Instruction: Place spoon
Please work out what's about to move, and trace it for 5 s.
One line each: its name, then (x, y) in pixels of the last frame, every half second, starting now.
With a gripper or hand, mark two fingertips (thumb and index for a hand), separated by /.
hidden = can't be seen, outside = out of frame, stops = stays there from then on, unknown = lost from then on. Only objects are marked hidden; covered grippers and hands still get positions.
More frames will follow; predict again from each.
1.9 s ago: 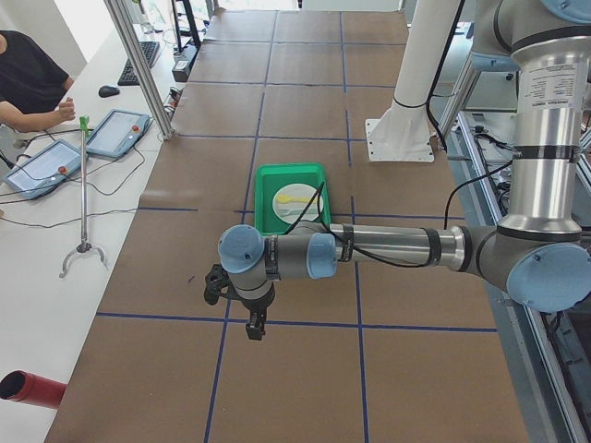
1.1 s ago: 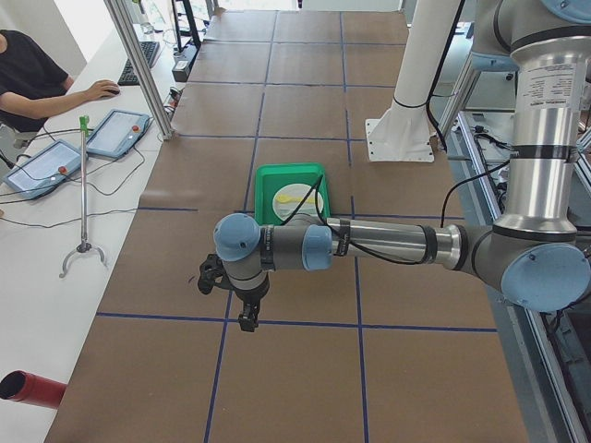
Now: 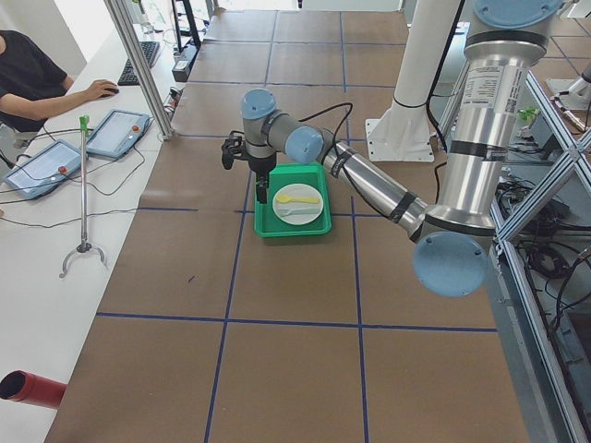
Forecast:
yellow plastic spoon: (296, 199) (296, 199) (296, 199) (296, 199) (296, 199) (296, 199) (296, 199) (296, 199) (296, 196) (294, 186) (292, 172)
black robot gripper: (262, 204)/(262, 200) (273, 203)/(273, 200) (285, 203)/(285, 199) (292, 203)/(292, 199) (293, 205)/(293, 201) (294, 205)/(294, 201) (295, 206)/(295, 201) (295, 203)/(295, 200) (295, 200)/(295, 197) (294, 190)/(294, 187) (292, 176)/(292, 173)
person's hand: (108, 88)/(119, 90) (108, 88)/(119, 89) (109, 88)/(120, 89) (114, 77)/(124, 78) (122, 59)/(130, 60) (121, 55)/(129, 55) (121, 51)/(127, 51) (115, 72)/(124, 73) (109, 88)/(119, 90) (109, 87)/(120, 88) (109, 80)/(120, 80)

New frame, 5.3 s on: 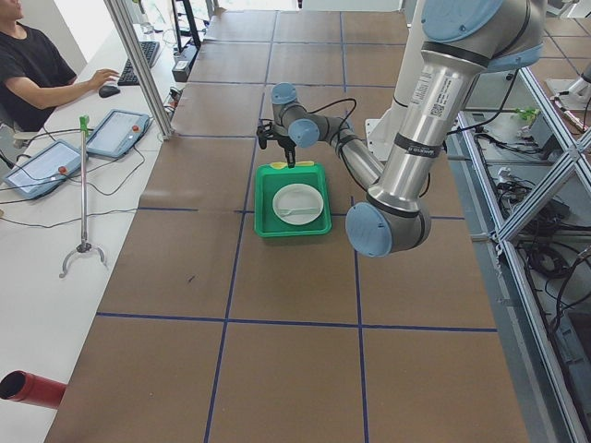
yellow plastic spoon: (291, 164) (293, 168) (294, 172) (295, 175) stops
black robot gripper: (292, 168)/(292, 165) (293, 171)/(293, 168) (294, 173)/(294, 170) (294, 175)/(294, 171) (294, 176)/(294, 173) (268, 187)/(266, 182) (242, 198)/(238, 191) (222, 217)/(217, 210) (235, 292)/(235, 286) (246, 336)/(248, 331) (253, 341)/(255, 335)
person's hand: (109, 77)/(120, 75) (120, 67)/(130, 67) (118, 72)/(128, 73) (114, 80)/(125, 81) (110, 88)/(121, 90) (105, 86)/(115, 87) (100, 84)/(109, 84) (94, 86)/(102, 86) (83, 109)/(89, 114) (77, 121)/(82, 130) (77, 119)/(85, 129)

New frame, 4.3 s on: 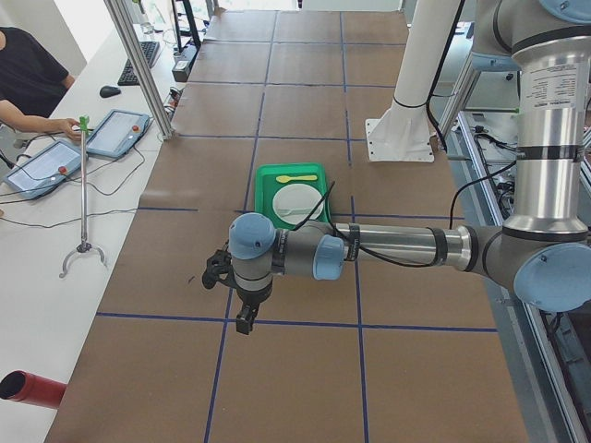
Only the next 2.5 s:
black robot gripper: (243, 334)/(246, 329) (250, 339)/(252, 333) (256, 344)/(259, 338) stops

